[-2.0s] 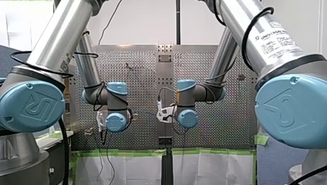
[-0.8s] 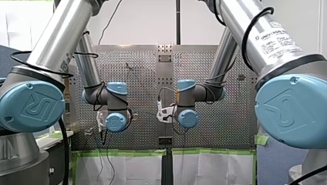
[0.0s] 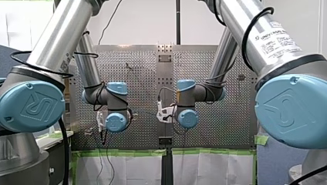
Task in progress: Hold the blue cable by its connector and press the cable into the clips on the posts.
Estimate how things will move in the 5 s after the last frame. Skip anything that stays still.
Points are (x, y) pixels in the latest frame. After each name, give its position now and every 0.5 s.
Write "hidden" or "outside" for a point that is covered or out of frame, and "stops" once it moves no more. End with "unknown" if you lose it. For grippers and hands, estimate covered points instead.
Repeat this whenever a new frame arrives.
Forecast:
blue cable: (108, 145) (108, 145) (108, 145) (108, 145) (108, 145) (108, 147) (106, 151) (106, 151) (105, 148) (104, 145) (103, 139)
robot's left gripper: (129, 113) (129, 113) (129, 113) (129, 113) (129, 113) (127, 120) (126, 125) (126, 125) (124, 125) (122, 117) (121, 109)
robot's right gripper: (174, 110) (174, 110) (174, 110) (174, 110) (174, 110) (174, 112) (175, 120) (175, 121) (175, 118) (170, 104) (167, 92)

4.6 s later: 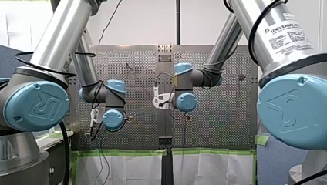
blue cable: (104, 144) (103, 138) (103, 132) (103, 125) (104, 124) (103, 122) (104, 121) (104, 120) stops
robot's left gripper: (122, 115) (121, 107) (120, 96) (119, 86) (120, 80) (118, 76) (117, 71) (117, 69) (119, 68) stops
robot's right gripper: (169, 100) (167, 91) (160, 82) (159, 73) (158, 72) (156, 69) (155, 67) (157, 69) (157, 66) (158, 68) (154, 63)

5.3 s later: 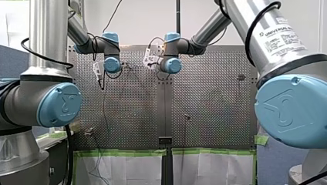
blue cable: (106, 118) (107, 118) (109, 119) (110, 119) (110, 119) (111, 119) (111, 119) (112, 119) (112, 119) (113, 120) (112, 122)
robot's left gripper: (119, 65) (119, 66) (118, 68) (118, 66) (118, 67) (118, 67) (116, 66) (119, 65) (117, 67) (119, 76) (117, 81)

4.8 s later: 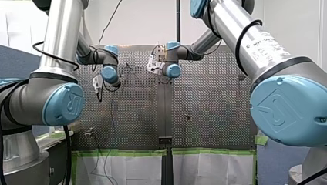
blue cable: (113, 122) (112, 122) (112, 122) (115, 120) (116, 120) (115, 120) (116, 119) stops
robot's left gripper: (118, 83) (116, 75) (117, 73) (123, 65) (124, 64) (124, 64) (125, 65) (128, 69) (132, 64) (140, 64) (140, 60)
robot's right gripper: (157, 68) (157, 69) (157, 69) (156, 69) (156, 69) (156, 69) (158, 71) (163, 72) stops

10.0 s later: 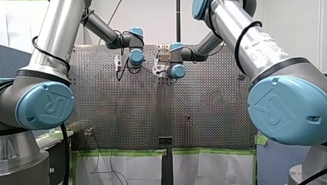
blue cable: (118, 118) (119, 116) (117, 114) (115, 112) (116, 110) (115, 108) stops
robot's left gripper: (137, 64) (139, 63) (144, 70) (149, 78) (155, 82) (158, 85) (164, 94) (172, 103) (175, 103) (174, 117) (174, 118)
robot's right gripper: (163, 73) (167, 78) (173, 86) (177, 96) (179, 98) (186, 98) (191, 104) (196, 109) (200, 117) (201, 118) (201, 122)

